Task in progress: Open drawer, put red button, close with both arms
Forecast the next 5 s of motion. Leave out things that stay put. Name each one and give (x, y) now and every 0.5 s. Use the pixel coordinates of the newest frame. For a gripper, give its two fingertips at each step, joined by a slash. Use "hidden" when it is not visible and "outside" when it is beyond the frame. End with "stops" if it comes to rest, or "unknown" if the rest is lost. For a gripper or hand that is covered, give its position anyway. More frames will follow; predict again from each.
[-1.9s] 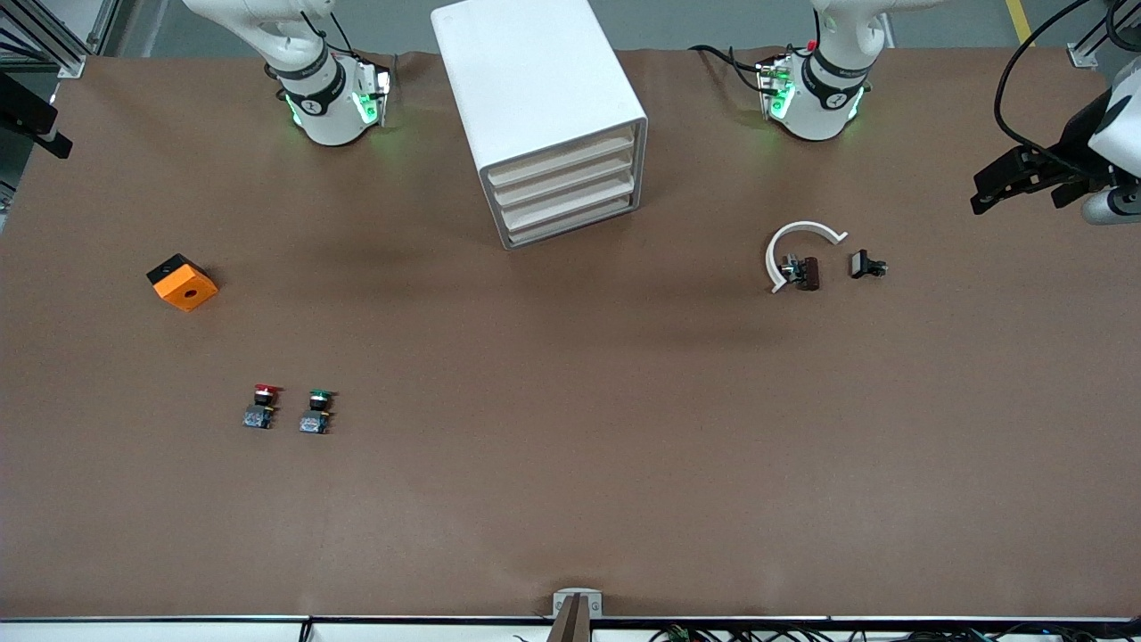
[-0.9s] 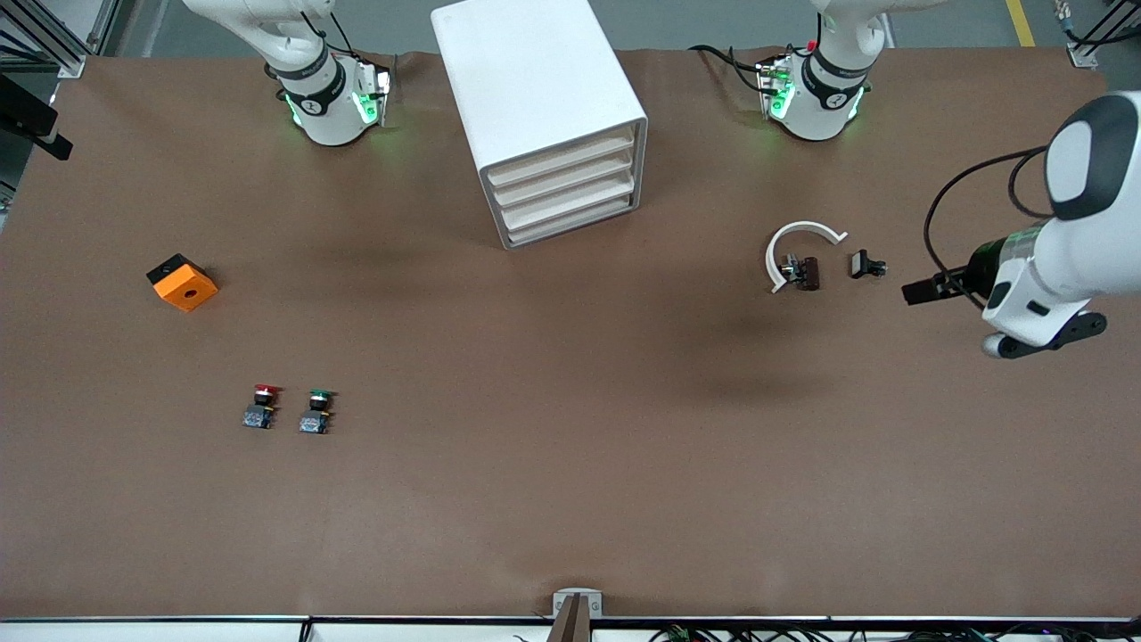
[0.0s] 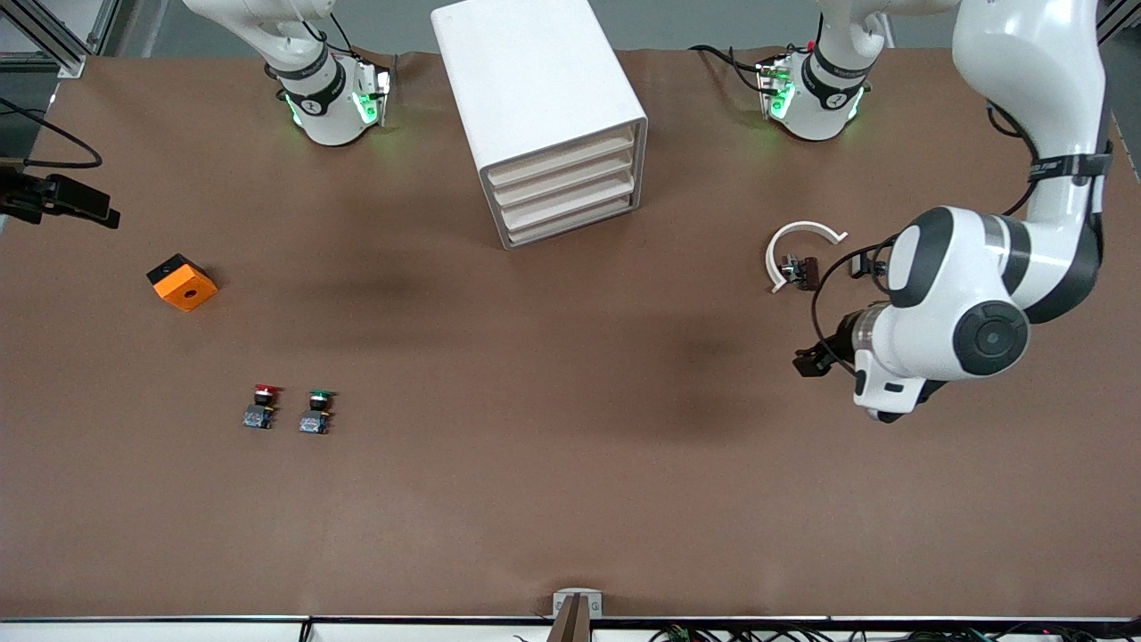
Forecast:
robot's left gripper: (801, 355)/(845, 322) (729, 352)/(756, 306) (685, 339)/(702, 289) (657, 311)/(667, 264) (638, 271)/(644, 230) (627, 231)/(630, 207) (616, 198)/(618, 181) (613, 190)/(615, 173) (605, 176)/(607, 160) (605, 162)/(606, 158) (605, 163)/(605, 158)
robot's right gripper: (43, 217)/(115, 221) (61, 268)/(127, 275) (117, 339)/(176, 347) (164, 399)/(216, 407) (197, 415)/(242, 426) (209, 414)/(253, 425) (217, 412)/(261, 423) (224, 411)/(267, 422) (238, 414)/(267, 422) (244, 415)/(263, 421) (239, 411)/(258, 417)

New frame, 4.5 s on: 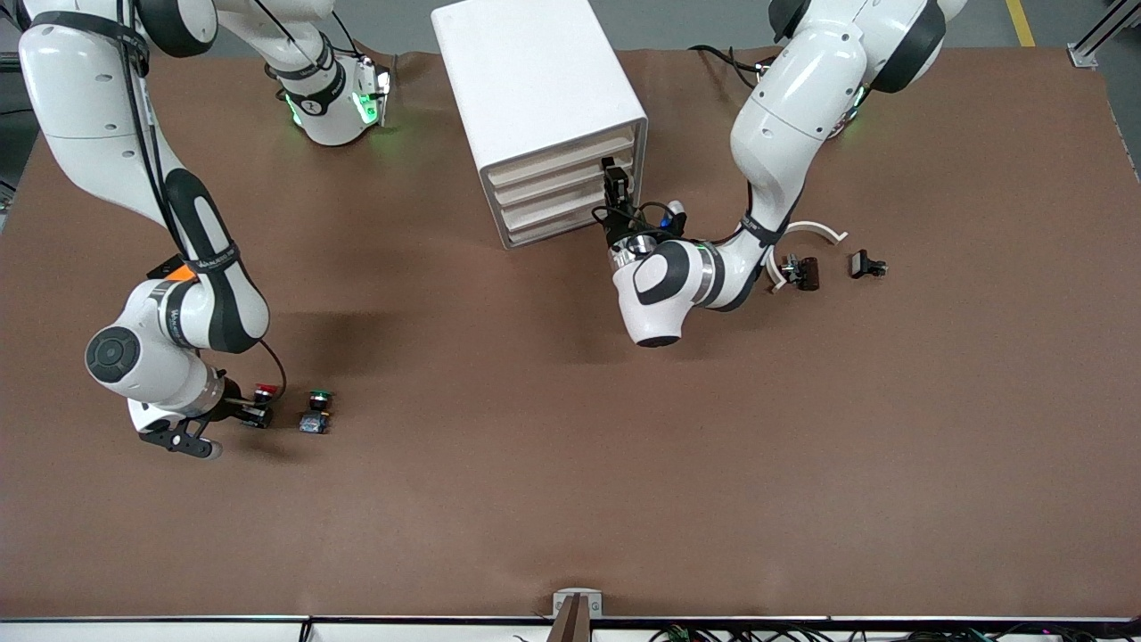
red push button: (260, 407) (278, 393) (295, 380) (361, 346) (464, 286) (541, 241) (582, 229) (607, 233) (615, 242) stops
white cabinet drawer: (549, 143) (554, 154) (559, 165) (567, 183) (577, 206) (582, 219) stops
robot's left gripper: (605, 163)/(606, 158) (605, 163)/(605, 158) (614, 181)/(614, 176) (625, 210)/(625, 205) (639, 237)/(640, 233) (646, 248)/(646, 244) (648, 266)/(651, 245) (664, 295)/(671, 256) (670, 305)/(690, 257) (663, 311)/(695, 265) (660, 336)/(699, 298)
robot's right gripper: (244, 415)/(263, 420) (238, 410)/(257, 417) (259, 395)/(278, 405) (342, 352)/(359, 367) (445, 291)/(461, 308) (528, 240)/(544, 256) (564, 234)/(580, 249) (589, 236)/(604, 251) (597, 242)/(612, 257) (595, 241)/(621, 269) (553, 250)/(595, 283)

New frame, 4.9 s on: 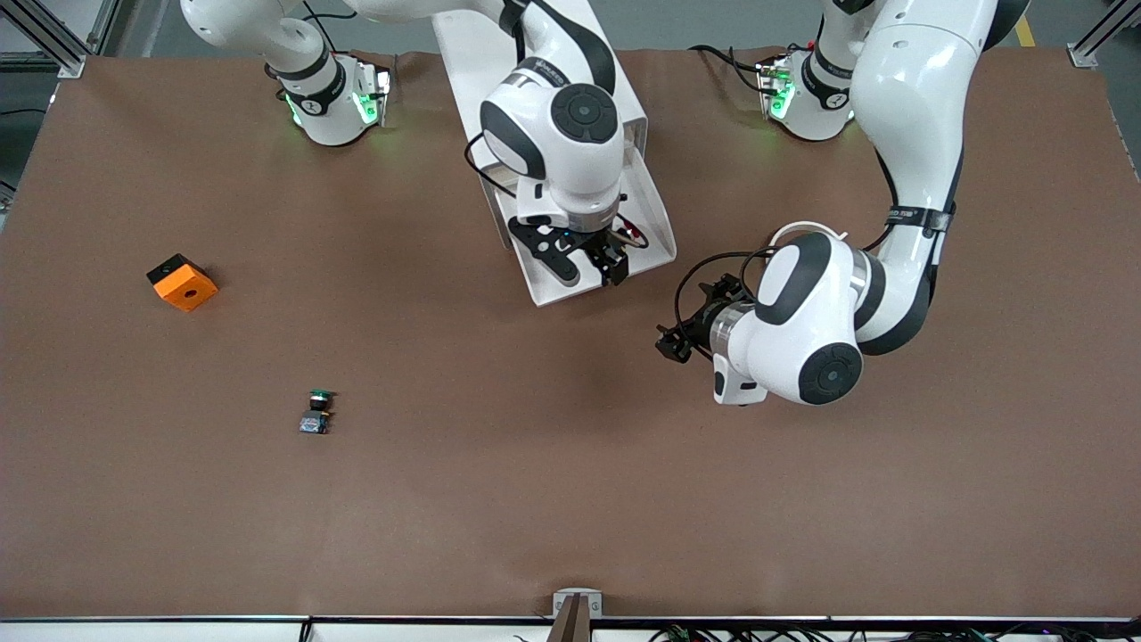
white cabinet drawer: (585, 223) (585, 223) (585, 223) (585, 223) (572, 193) (558, 162) (550, 145) stops
robot's left gripper: (662, 329)/(700, 290) (647, 342)/(690, 310) (610, 336)/(656, 312) (583, 300)/(630, 282) (563, 266)/(608, 249) (550, 237)/(592, 215) (543, 214)/(583, 189) (541, 211)/(581, 186) (569, 247)/(610, 222) (658, 298)/(705, 277) (795, 282)/(856, 269)
robot's right gripper: (565, 246)/(604, 280) (449, 264)/(502, 293) (260, 297)/(323, 310) (108, 292)/(172, 297) (76, 292)/(146, 294) (33, 280)/(108, 284) outside/(71, 256) outside/(69, 221) (3, 206)/(81, 209) (24, 184)/(100, 186) (21, 177)/(95, 179)

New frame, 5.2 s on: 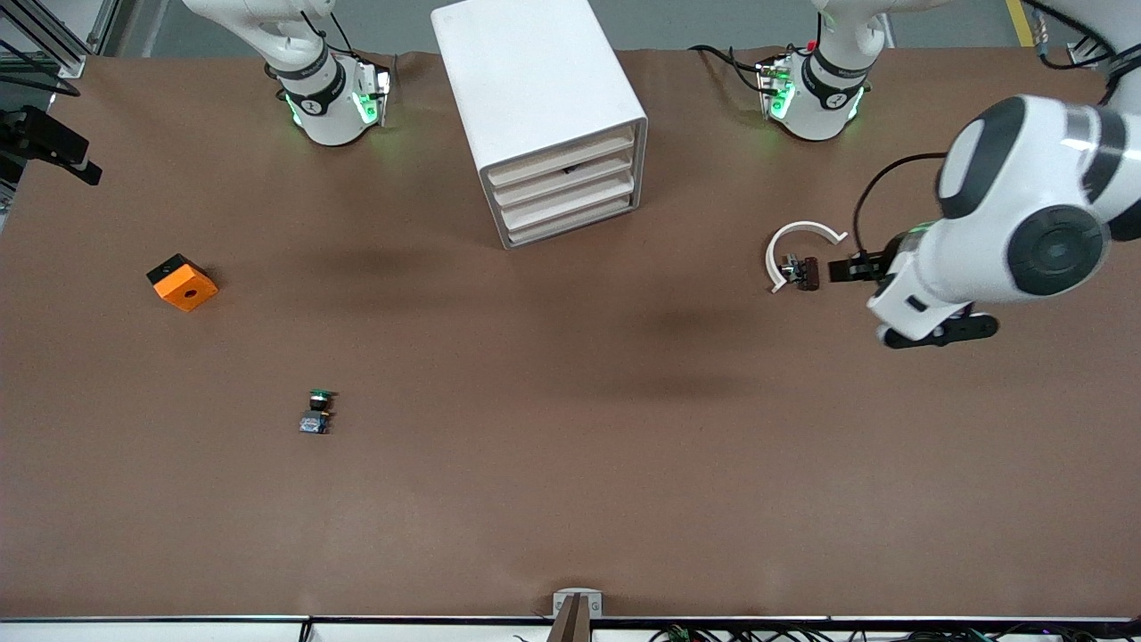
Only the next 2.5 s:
robot's left gripper: (842, 269)/(906, 260) (935, 227)/(1004, 222) (959, 223)/(1030, 220) (992, 227)/(1069, 224) (1015, 220)/(1090, 217) (994, 214)/(1070, 213)

